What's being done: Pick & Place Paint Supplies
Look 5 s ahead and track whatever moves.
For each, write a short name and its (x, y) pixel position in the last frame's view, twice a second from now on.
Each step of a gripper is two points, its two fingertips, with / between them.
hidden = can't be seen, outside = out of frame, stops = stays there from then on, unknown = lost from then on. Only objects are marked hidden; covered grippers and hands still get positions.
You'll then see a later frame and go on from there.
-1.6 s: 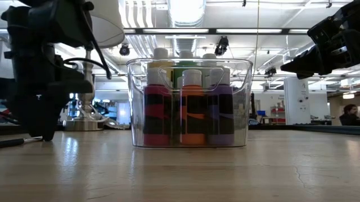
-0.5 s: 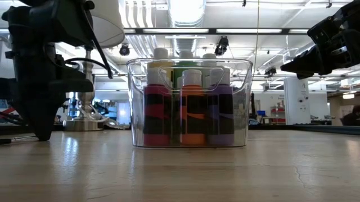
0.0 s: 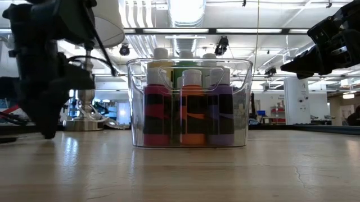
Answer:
black-handled paintbrush: (10, 140) (37, 130) (65, 121) (96, 106) (124, 86) (151, 60) (178, 39) (194, 37) (201, 43) (196, 55) hidden
robot's left gripper: (48, 138)/(48, 138) (71, 121)/(71, 121) (96, 111)/(96, 111) (118, 95)/(118, 95) (141, 74)/(142, 74) (162, 46)/(162, 46) (185, 16)/(185, 16) (197, 19)/(197, 19) (200, 22)/(200, 22) (197, 38)/(197, 38) (197, 52)/(197, 52)

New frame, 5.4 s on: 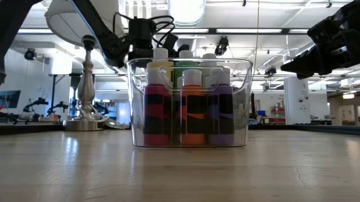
robot's left gripper: (199, 67)/(199, 67) (199, 78)/(199, 78) (199, 85)/(199, 85) (198, 88)/(199, 87) (198, 88)/(199, 88) (198, 88)/(199, 87) (200, 81)/(202, 80) (197, 59)/(198, 58) (185, 20)/(186, 18) (171, 4)/(172, 1) outside

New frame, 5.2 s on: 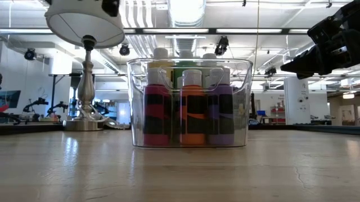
robot's left gripper: outside (99, 10)/(96, 6) (86, 49)/(83, 48) (91, 55)/(89, 55) stops
robot's right gripper: (281, 68)/(281, 68) (281, 68)/(281, 68) (281, 68)/(281, 68) (281, 68)/(281, 68) (281, 68)/(281, 68) (281, 68)/(281, 68) (284, 63)/(284, 63) stops

